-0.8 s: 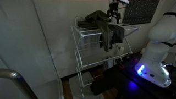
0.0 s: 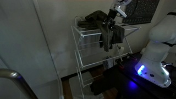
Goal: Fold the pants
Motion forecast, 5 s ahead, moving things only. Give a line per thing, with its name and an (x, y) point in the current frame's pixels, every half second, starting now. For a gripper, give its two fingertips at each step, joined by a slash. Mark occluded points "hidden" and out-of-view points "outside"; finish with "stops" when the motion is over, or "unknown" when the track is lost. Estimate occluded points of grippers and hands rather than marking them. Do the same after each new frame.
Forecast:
olive green pants: (99, 25) (99, 26) (99, 24) (99, 23) (99, 21) (97, 19) (95, 18) (95, 19) (95, 19) stops
gripper: (109, 30)/(103, 27) (107, 34)/(103, 32) (104, 33)/(104, 32) (104, 28)/(103, 28) (104, 18)/(104, 18) (102, 10)/(101, 9) (98, 6)/(98, 5) (92, 7)/(92, 6) (93, 14)/(93, 14) (99, 18)/(97, 19) (100, 19)/(95, 18)

